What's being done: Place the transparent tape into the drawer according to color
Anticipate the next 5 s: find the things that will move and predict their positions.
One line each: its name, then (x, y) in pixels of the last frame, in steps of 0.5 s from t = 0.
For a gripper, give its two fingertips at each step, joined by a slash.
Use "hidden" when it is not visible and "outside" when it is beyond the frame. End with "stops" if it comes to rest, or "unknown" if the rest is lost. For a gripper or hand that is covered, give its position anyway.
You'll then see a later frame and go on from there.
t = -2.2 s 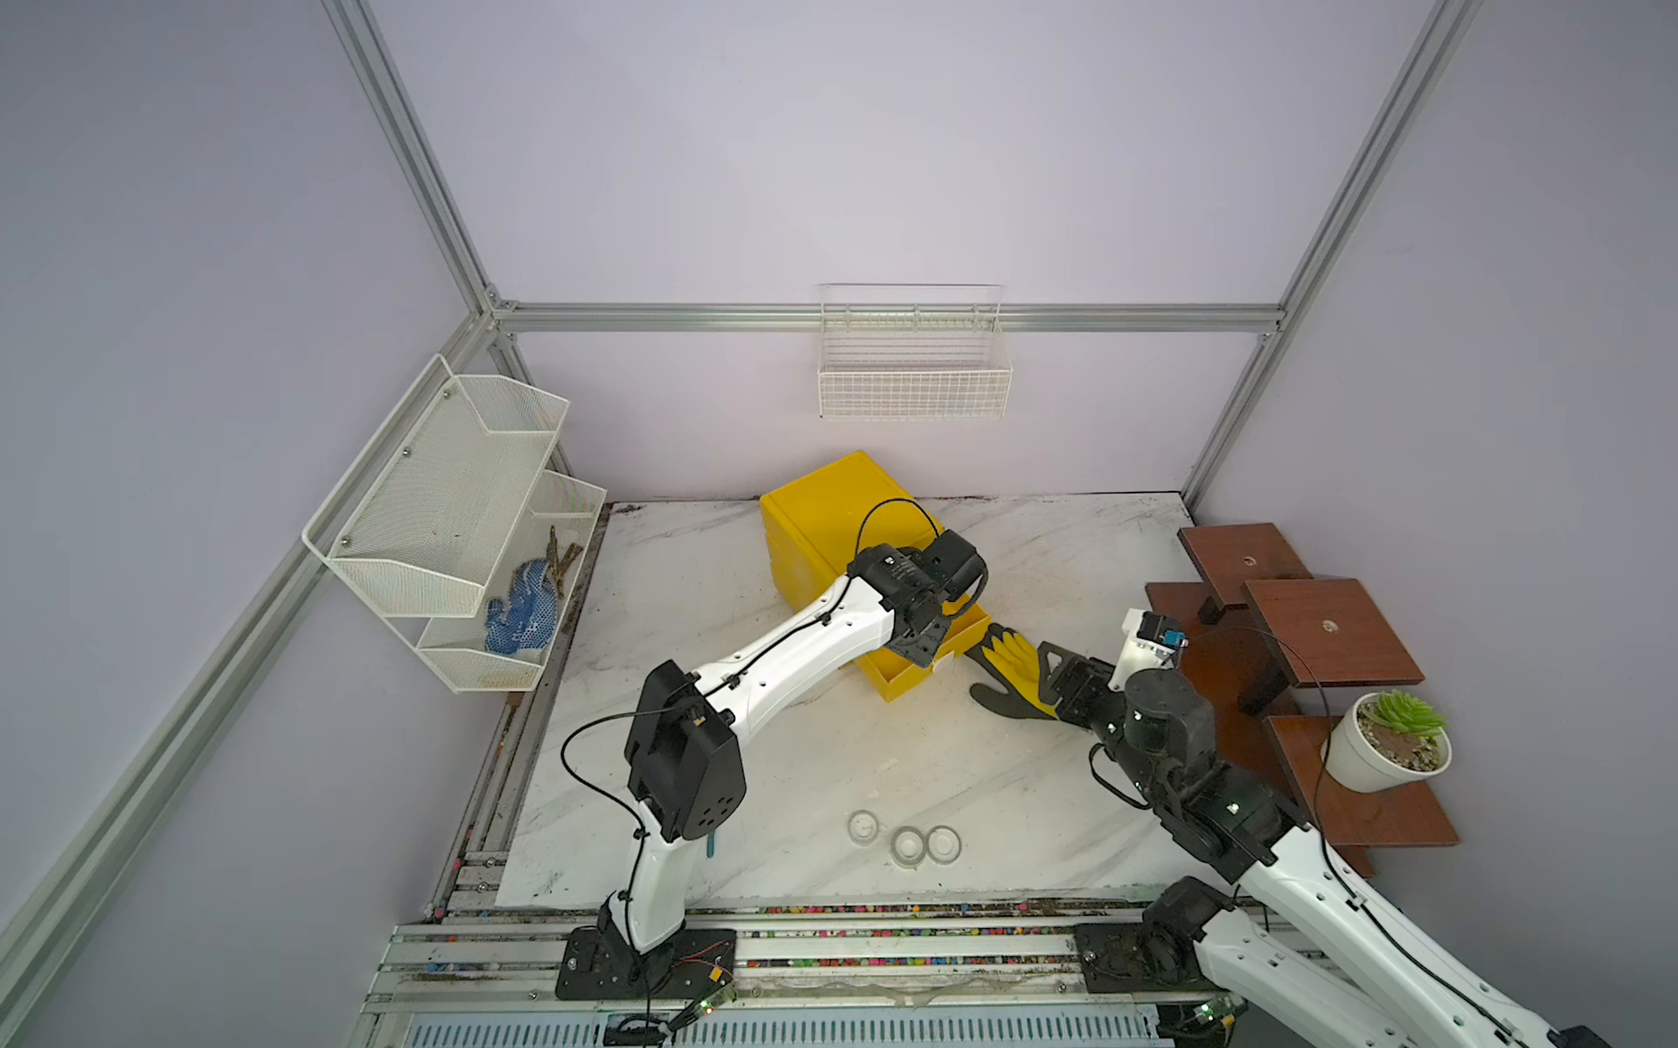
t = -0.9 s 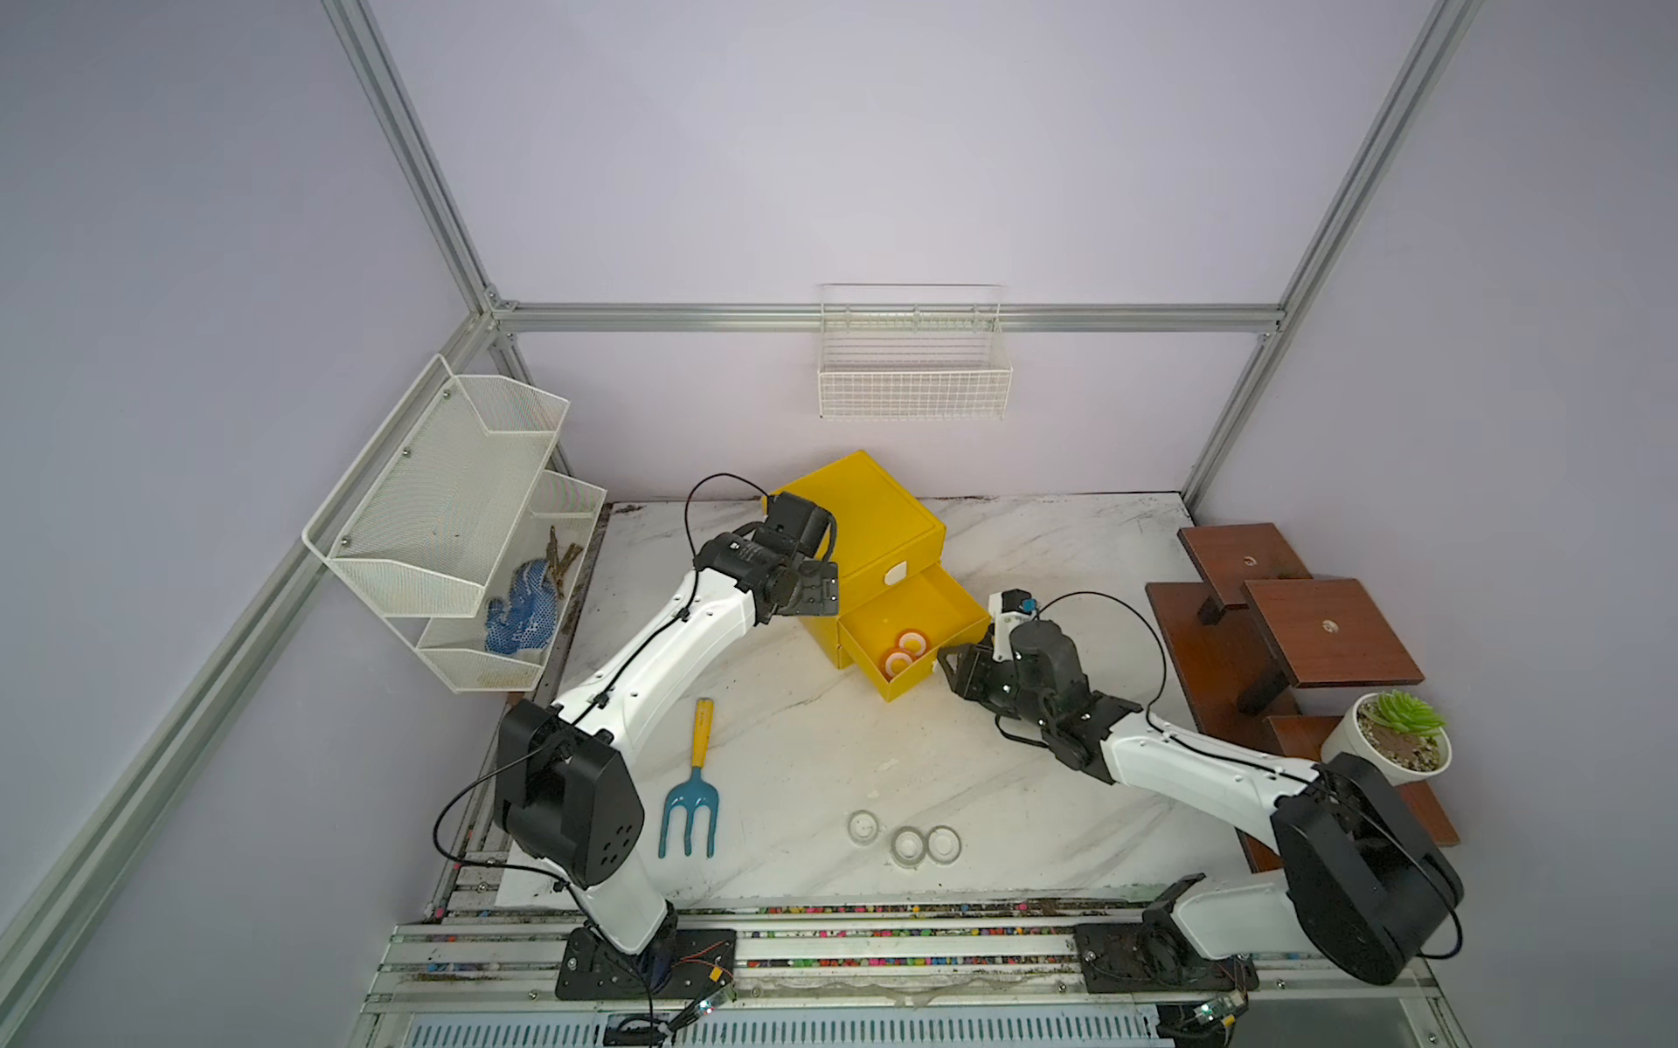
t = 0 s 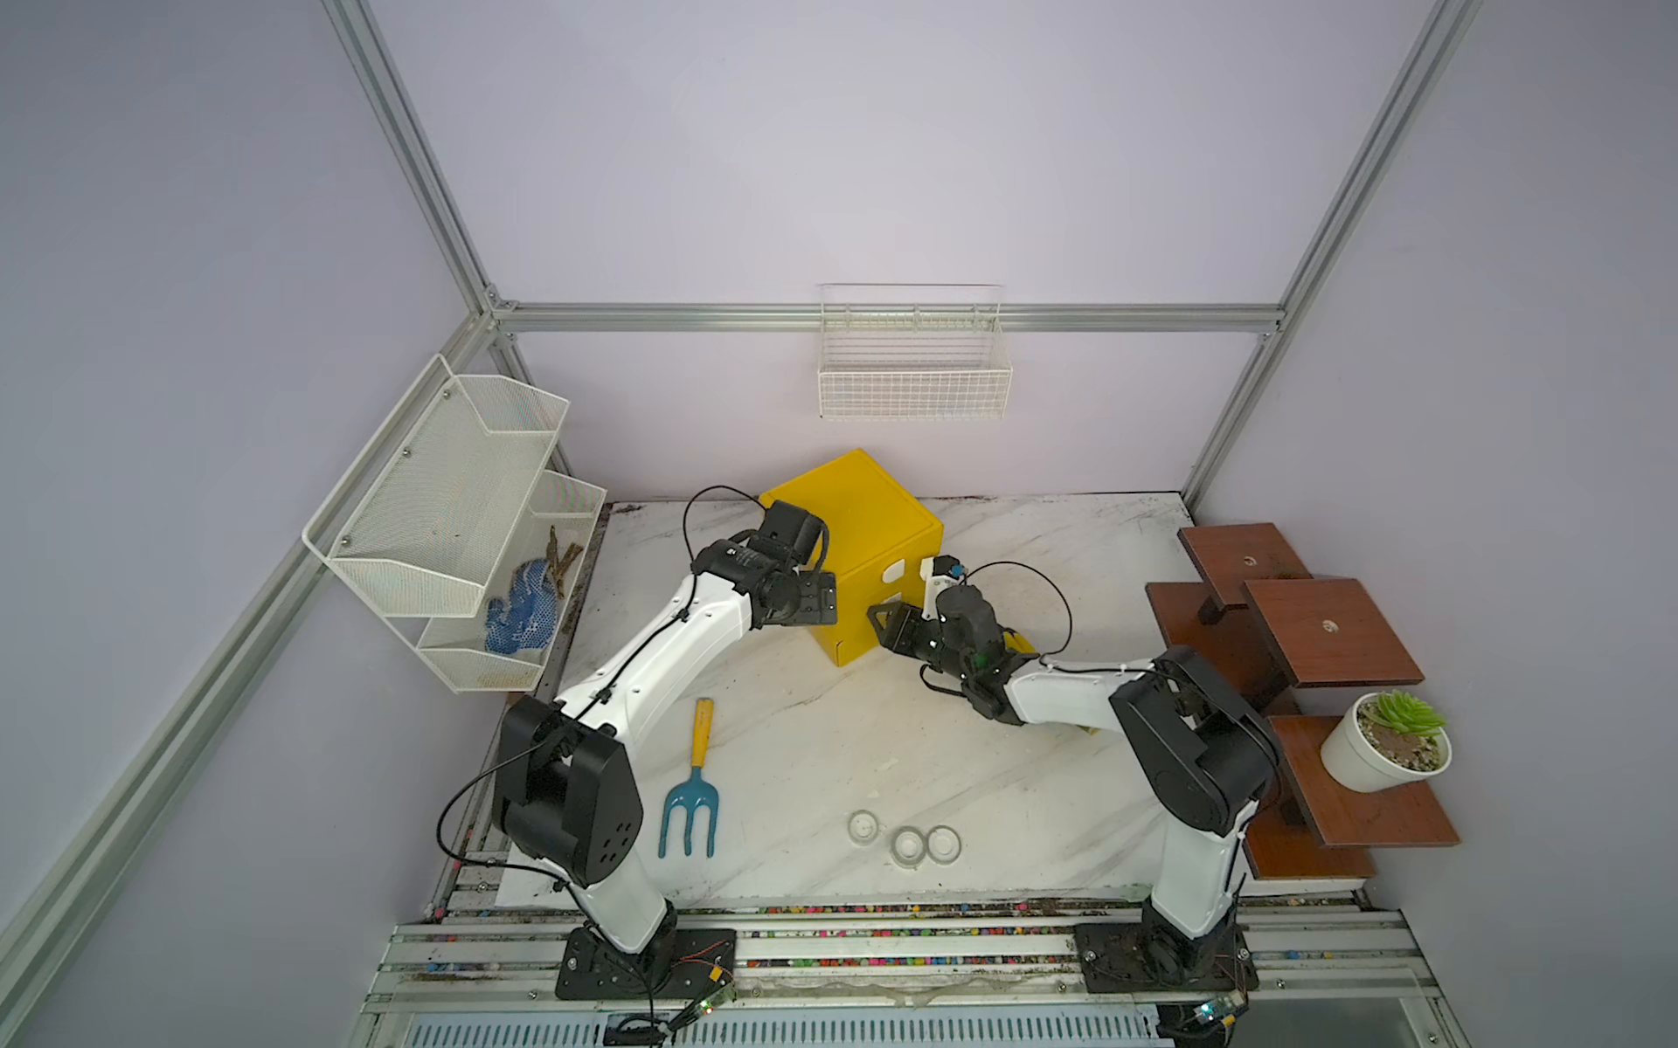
robot's right gripper: (868, 611)/(886, 616) (887, 611)/(914, 623) (887, 633)/(906, 653) (889, 627)/(901, 650) stops

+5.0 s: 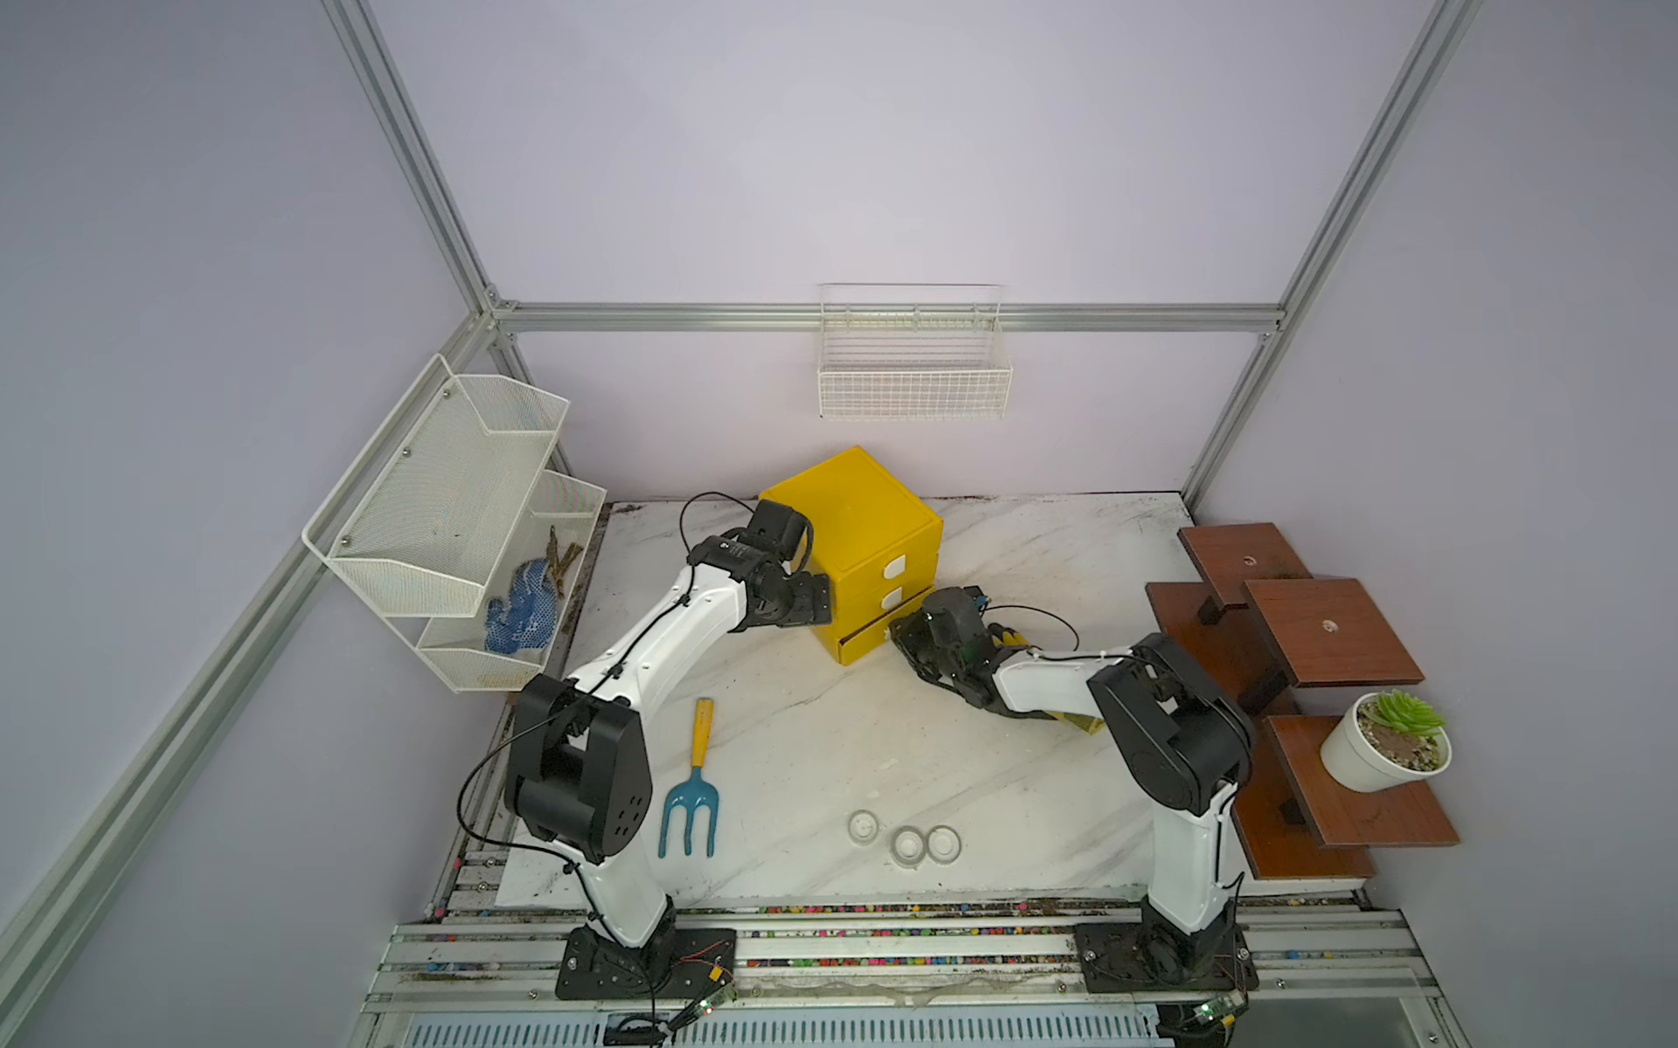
robot's left gripper: (757, 615)/(821, 609) (754, 615)/(816, 607) (755, 616)/(818, 607) (756, 593)/(820, 582) (733, 603)/(801, 593) (712, 600)/(783, 589) (709, 604)/(781, 593) (706, 598)/(779, 587) (703, 600)/(776, 590) (721, 627)/(790, 618) (750, 654)/(817, 650)
robot's right gripper: (893, 623)/(903, 636) (919, 653)/(932, 667) (935, 668)/(956, 688) (931, 646)/(959, 659) (891, 795)/(921, 775) (848, 837)/(876, 803) (849, 850)/(873, 812) (857, 843)/(874, 813) (842, 787)/(862, 762) (889, 626)/(916, 620) (889, 643)/(926, 637)

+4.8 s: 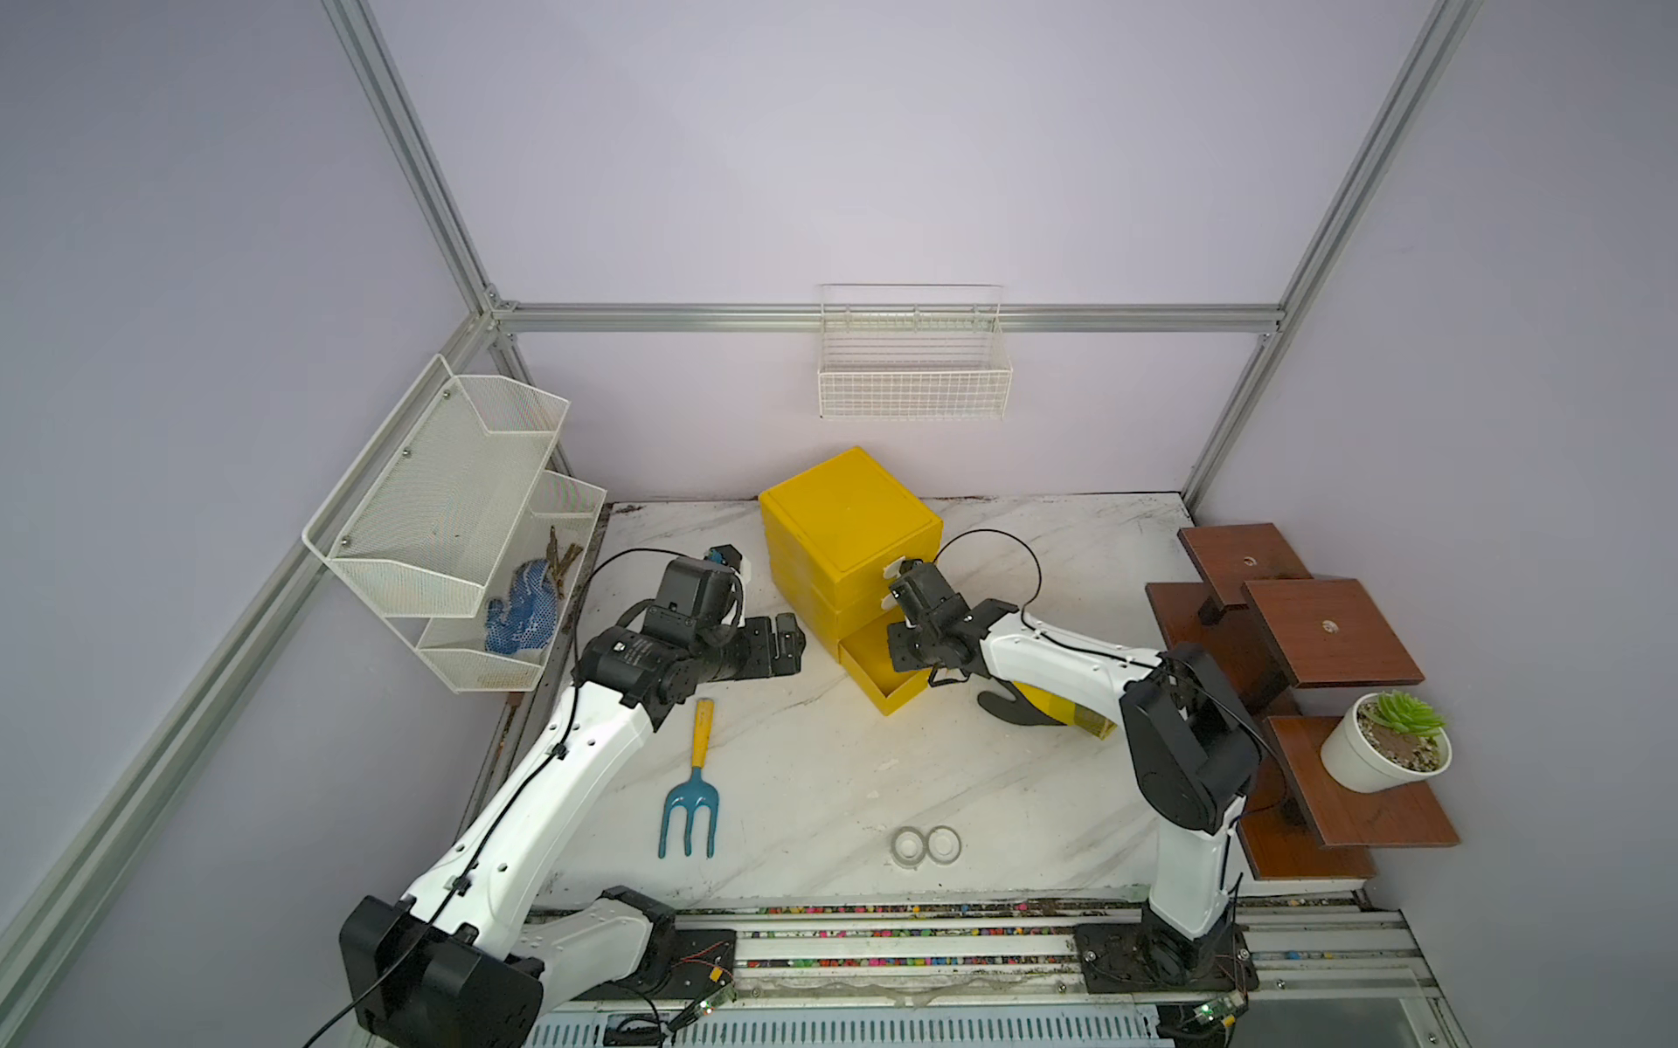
thick transparent tape roll: (907, 846) (907, 846) (907, 846) (907, 846) (907, 846) (902, 838) (894, 824) (886, 804) hidden hidden hidden
robot's left gripper: (738, 648)/(805, 641) (788, 684)/(854, 693) (851, 781)/(906, 821) (883, 796)/(928, 847) (888, 819)/(928, 875) (887, 822)/(914, 863) (881, 806)/(906, 841) (875, 784)/(896, 808) (890, 676)/(917, 695) (882, 630)/(911, 643) (880, 639)/(913, 651)
robot's right gripper: (892, 645)/(922, 640) (901, 623)/(940, 621) (946, 668)/(985, 670) (974, 646)/(1017, 653) (998, 631)/(1042, 643) (1002, 626)/(1046, 639) (1004, 624)/(1048, 638) (1005, 620)/(1048, 636) (1009, 625)/(1052, 641) (1015, 635)/(1057, 651) (1016, 636)/(1058, 652)

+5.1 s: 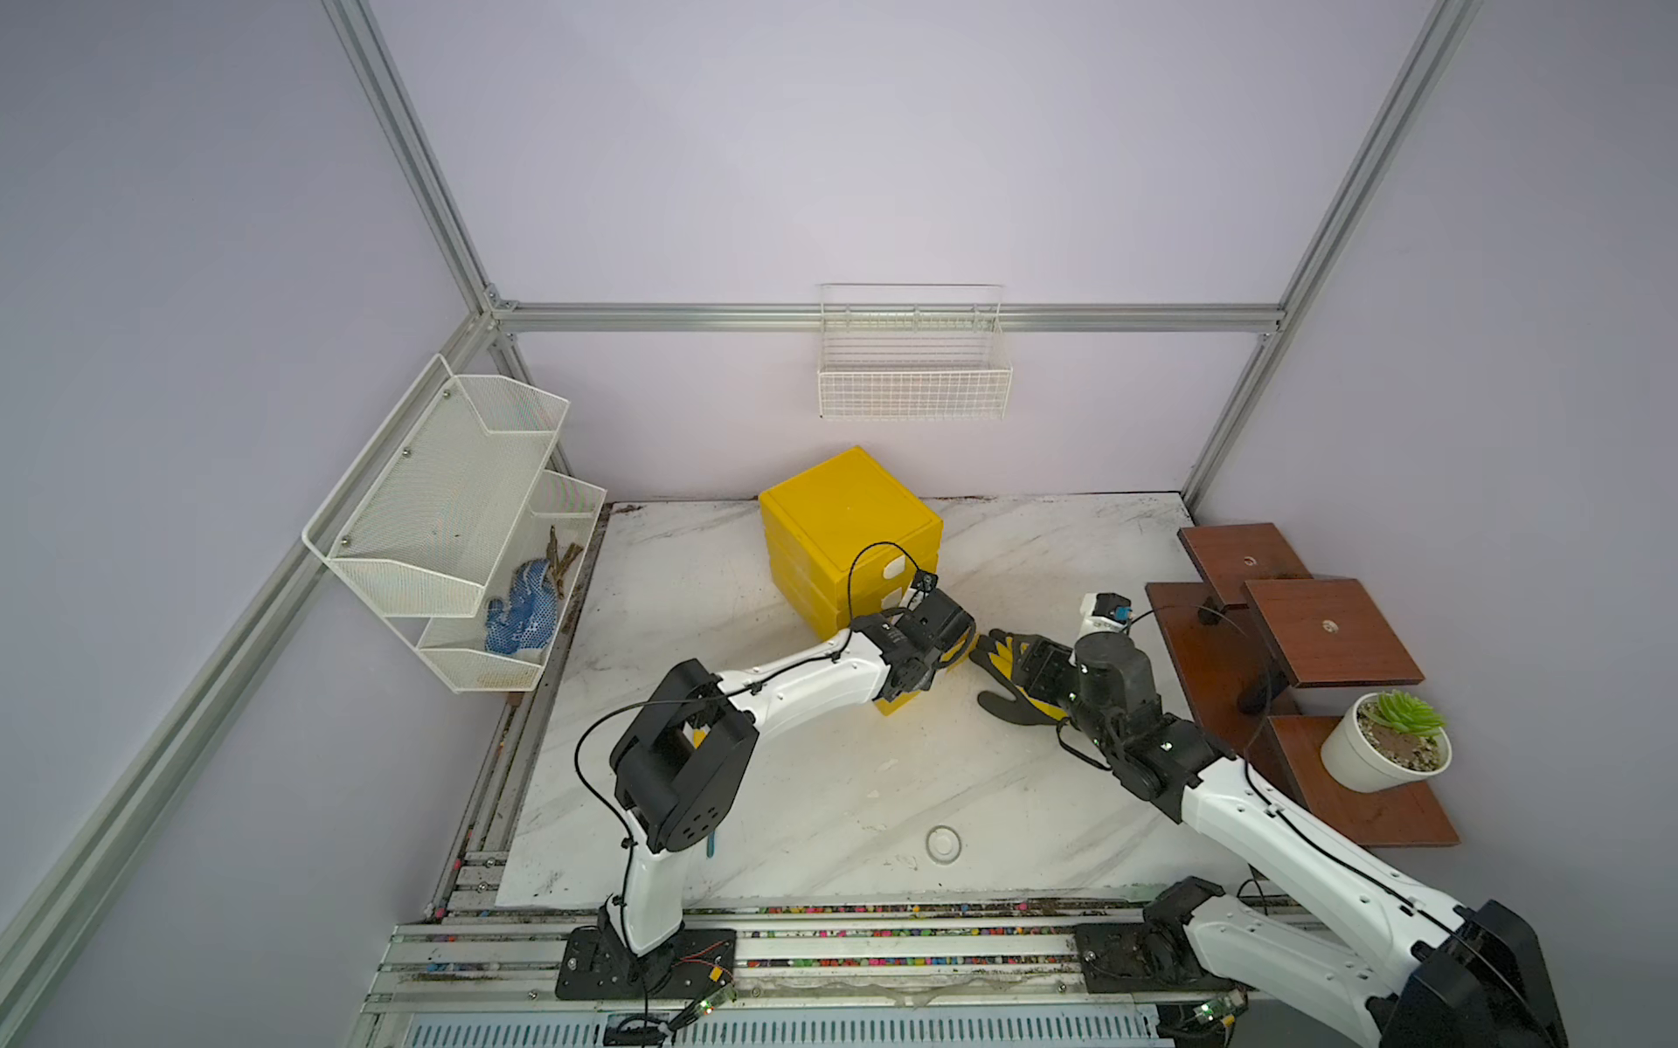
robot's left gripper: (878, 640)/(915, 654) (871, 622)/(931, 640) (821, 612)/(896, 628) (769, 633)/(846, 648) (744, 631)/(824, 643) stops
robot's right gripper: (1016, 638)/(1058, 654) (1013, 644)/(1055, 658) (1001, 663)/(1043, 671) (981, 727)/(1019, 729) (937, 815)/(977, 799) (928, 853)/(965, 824) (925, 861)/(960, 829) (930, 857)/(958, 831) (906, 814)/(933, 792) (906, 640)/(938, 632) (909, 624)/(938, 624)

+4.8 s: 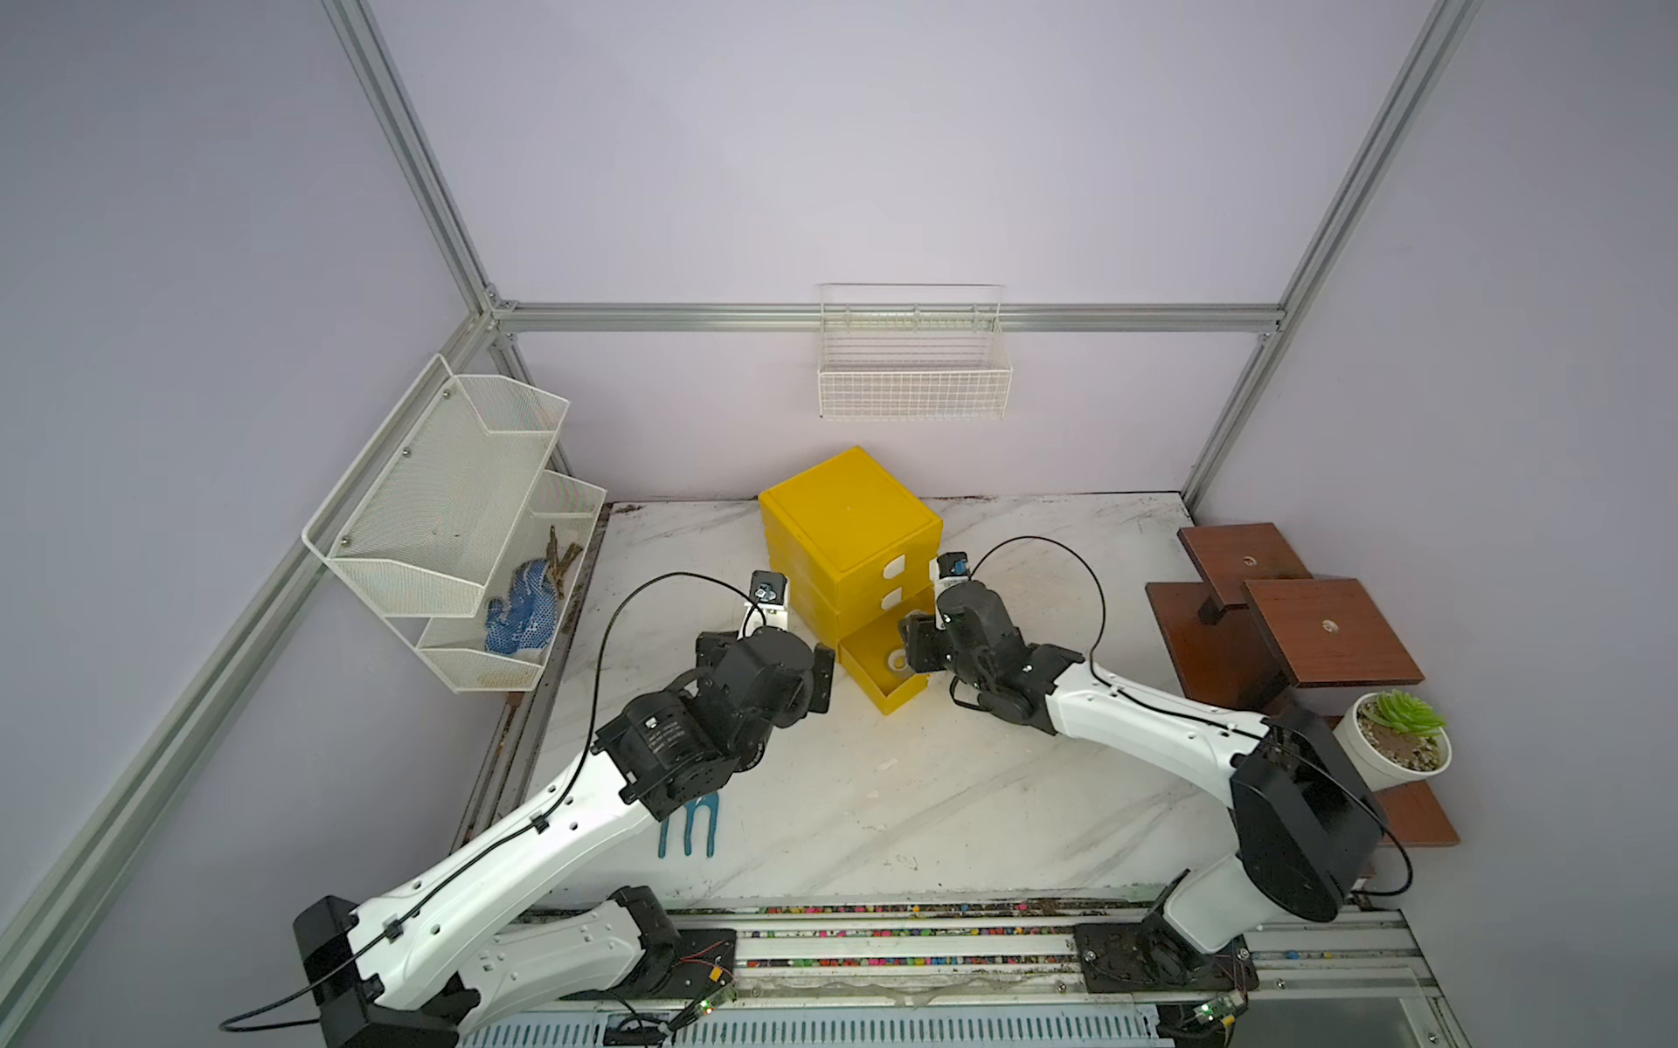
yellow bottom drawer: (907, 650) (907, 650) (907, 650) (907, 650) (907, 650) (886, 634) (883, 631) stops
thin transparent tape roll: hidden hidden (941, 652) (941, 652) (941, 652) (915, 624) hidden hidden hidden hidden hidden
robot's left gripper: (740, 635)/(819, 647) (737, 635)/(817, 646) (736, 635)/(814, 645) (749, 549)/(826, 545) (768, 562)/(836, 557) (769, 563)/(837, 558) (771, 562)/(839, 557) (766, 565)/(836, 560) (673, 577)/(750, 574) (633, 634)/(702, 633) (636, 640)/(700, 635)
robot's right gripper: (902, 623)/(932, 621) (912, 616)/(946, 619) (920, 612)/(954, 616) (947, 643)/(969, 648) (930, 678)/(949, 682) (891, 639)/(907, 643) (870, 625)/(883, 630) (889, 621)/(912, 628) (955, 601)/(993, 611) (990, 591)/(1040, 606) (1000, 592)/(1050, 609)

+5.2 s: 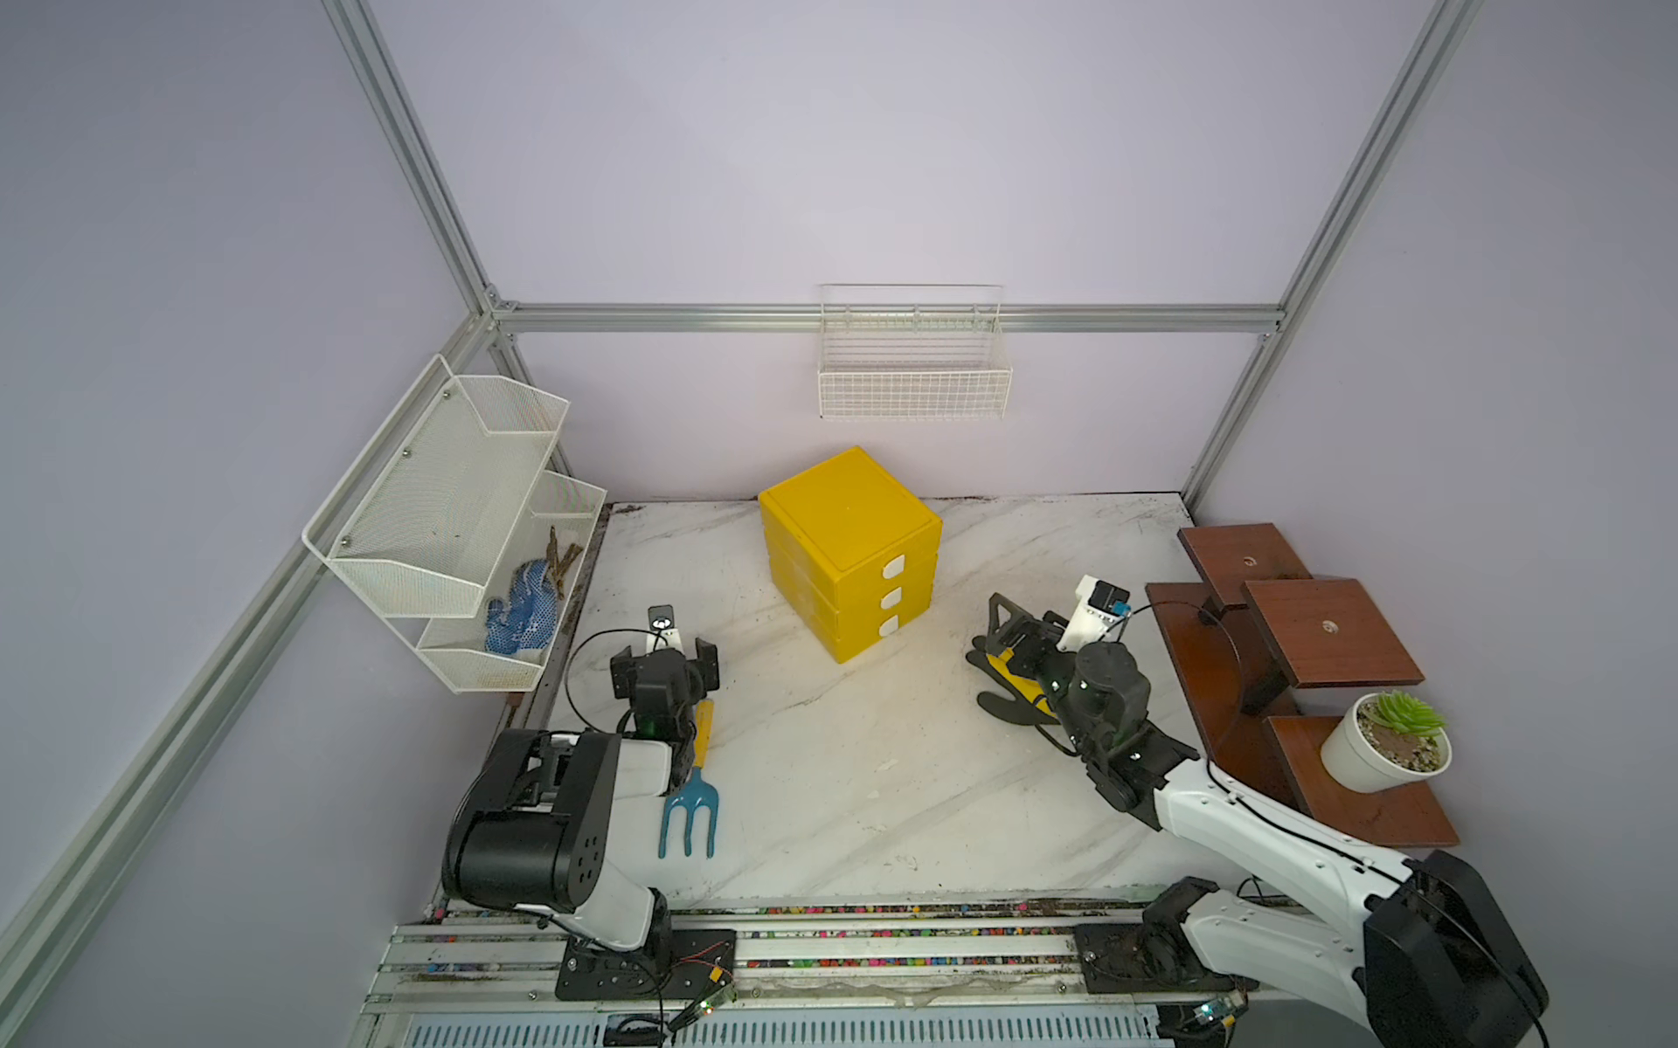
robot's right gripper: (995, 596)/(1046, 614) (1009, 588)/(1066, 610) (1060, 627)/(1131, 633) stops

